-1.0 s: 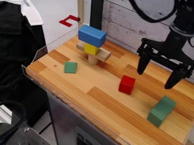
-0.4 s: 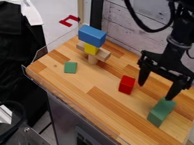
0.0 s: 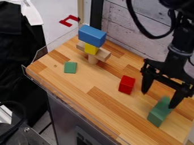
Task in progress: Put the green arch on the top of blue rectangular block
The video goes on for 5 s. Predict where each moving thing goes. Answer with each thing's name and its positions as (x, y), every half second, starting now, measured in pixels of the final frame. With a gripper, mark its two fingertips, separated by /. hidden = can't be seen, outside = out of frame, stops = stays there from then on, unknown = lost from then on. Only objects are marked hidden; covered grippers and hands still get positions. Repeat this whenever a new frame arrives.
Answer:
green arch block: (162, 111) (162, 111) (162, 111) (162, 111) (162, 112) (163, 84) (148, 40) (120, 29) (102, 15) (99, 12) (96, 14)
black robot gripper: (144, 93)/(171, 108) (144, 99)/(171, 113) (145, 104)/(171, 119) (148, 107)/(172, 120) (151, 111)/(169, 120) (152, 86)/(172, 92) (139, 45)/(159, 44) (114, 34)/(131, 27) (101, 19)/(115, 12) (99, 15)/(112, 8) (97, 18)/(109, 11)

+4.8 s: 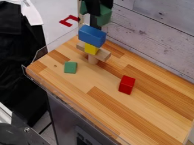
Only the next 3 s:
green arch block: (96, 12) (97, 17) (96, 22) (94, 24) stops
black robot gripper: (96, 16)/(109, 9) (97, 21)/(109, 14) (96, 26)/(108, 18) (94, 27)/(105, 19) (92, 28)/(104, 19) (87, 23)/(105, 12) (81, 7)/(102, 0)

